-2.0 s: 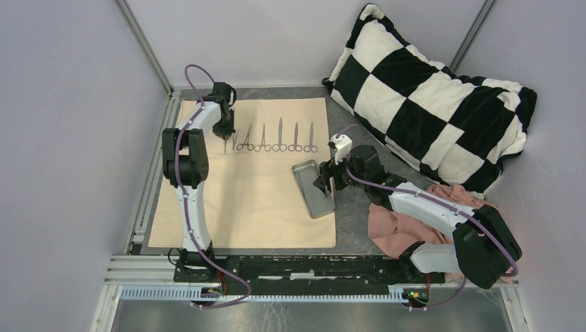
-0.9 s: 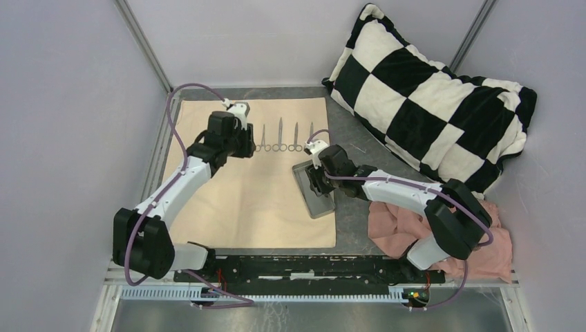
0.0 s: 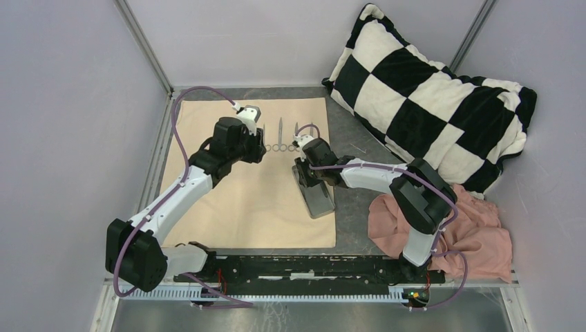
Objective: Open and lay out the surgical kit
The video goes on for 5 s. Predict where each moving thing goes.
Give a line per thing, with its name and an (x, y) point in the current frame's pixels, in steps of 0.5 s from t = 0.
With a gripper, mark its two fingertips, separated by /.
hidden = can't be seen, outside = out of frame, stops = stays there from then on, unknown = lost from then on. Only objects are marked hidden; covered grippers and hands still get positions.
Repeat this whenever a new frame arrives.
metal tweezers: hidden hidden hidden hidden hidden (304, 171) (304, 171) (304, 172) (304, 173) (274, 159) (240, 139)
robot's left gripper: (256, 147)/(265, 150) (256, 148)/(265, 150) (257, 151)/(266, 153) (258, 152)/(266, 154) (258, 153)/(266, 155) (260, 153)/(269, 155) (286, 169)/(293, 167) (306, 181)/(313, 180) (308, 179)/(309, 179) (279, 165)/(280, 165) (236, 129)/(236, 129)
robot's right gripper: (301, 181)/(305, 179) (302, 183)/(308, 180) (310, 181)/(317, 177) (299, 183)/(309, 177) (306, 180)/(314, 176) (307, 178)/(307, 177) (302, 172)/(303, 172) (304, 171)/(304, 171) (304, 171)/(305, 171) (321, 164)/(335, 160) (327, 171)/(343, 164)

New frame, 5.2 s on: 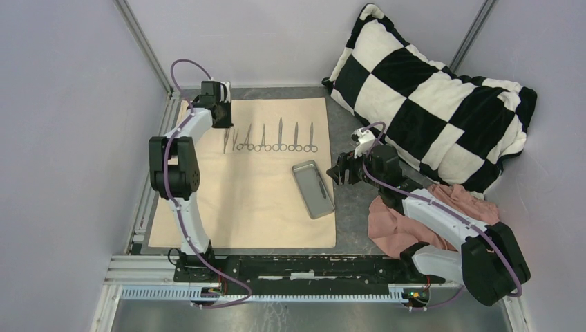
robot's left gripper: (229, 126)/(229, 126) (224, 125)/(224, 125) (227, 126)/(227, 126) (228, 128)/(229, 128) (228, 128)/(230, 128) (228, 127)/(230, 127) (226, 124)/(232, 123) (236, 115)/(246, 115) (249, 117)/(258, 117) stops
robot's right gripper: (327, 172)/(342, 165) (327, 172)/(342, 165) (326, 173)/(341, 166) (326, 173)/(340, 166) (326, 173)/(340, 166) (326, 173)/(340, 166) (326, 176)/(340, 168) (309, 187)/(318, 182) (314, 193)/(324, 189) (310, 193)/(322, 189) (306, 190)/(317, 187)

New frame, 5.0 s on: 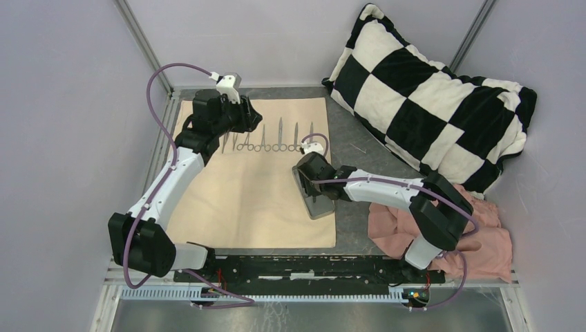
robot's left gripper: (251, 116)/(261, 117) (251, 116)/(261, 117) (251, 116)/(261, 117) (251, 116)/(261, 117) (251, 116)/(261, 117) (251, 116)/(262, 117) (251, 116)/(262, 117) (251, 116)/(262, 117) (272, 150)/(280, 150) (303, 181)/(309, 182) (309, 183)/(313, 183)
robot's right gripper: (305, 188)/(317, 185) (307, 175)/(315, 174) (311, 182)/(318, 181) (312, 191)/(313, 190) (304, 185)/(311, 182) (305, 181)/(310, 179) (306, 181)/(306, 181) (306, 179)/(306, 179) (308, 173)/(308, 173) stops

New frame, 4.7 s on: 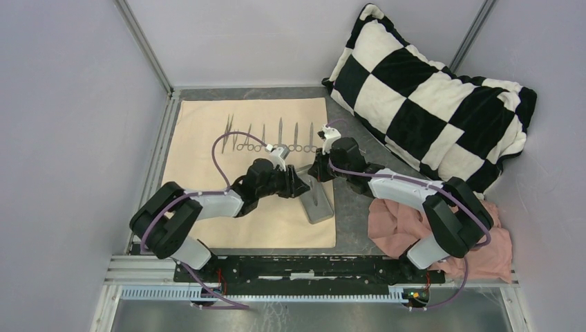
metal scalpel handle: (314, 192) (314, 192) (308, 181) (301, 166) (294, 163) (289, 158) (294, 179) (295, 196) (292, 197) (290, 191) (287, 186)
robot's left gripper: (303, 186)/(309, 187) (314, 180)/(315, 180) (307, 172)/(307, 172) (291, 149)/(291, 149) (282, 146)/(282, 146) (268, 147)/(270, 146) (256, 151)/(270, 153) (277, 181)/(290, 196) (273, 184)/(279, 201) (270, 179)/(274, 190) (275, 187)/(275, 187)
robot's right gripper: (309, 171)/(309, 171) (308, 171)/(308, 171) (308, 169)/(321, 161) (304, 178)/(311, 168) (298, 168)/(298, 167) (300, 167)/(300, 167) (314, 183)/(314, 183) (312, 199)/(312, 199) (307, 198)/(307, 198) (299, 190)/(299, 190) (297, 189)/(297, 189)

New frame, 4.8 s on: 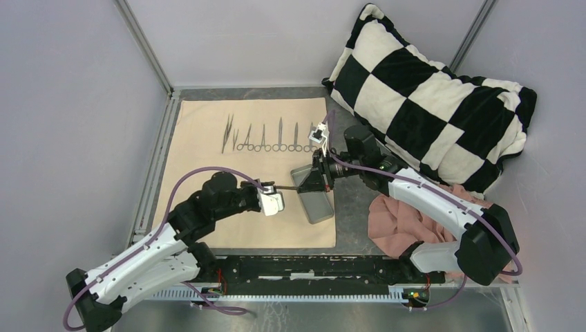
metal scalpel handle: (288, 188) (285, 183) hidden hidden (216, 137) (216, 138) (217, 139) (218, 140) (219, 140) (219, 140) hidden
robot's left gripper: (275, 184)/(276, 186) (272, 185)/(272, 185) (241, 161)/(241, 161) (209, 154)/(209, 154) (216, 142)/(216, 142) (219, 145)/(219, 145) (219, 143)/(219, 143) (216, 144)/(218, 143) (213, 144)/(217, 142) (220, 114)/(233, 116) (233, 111)/(256, 127)
robot's right gripper: (298, 190)/(298, 190) (295, 188)/(300, 178) (328, 167)/(347, 151) (332, 179)/(350, 163) (332, 181)/(350, 165) (332, 180)/(350, 164) (332, 180)/(350, 164) (332, 180)/(350, 165) (332, 180)/(350, 165) (347, 174)/(372, 160) (375, 148)/(407, 140)

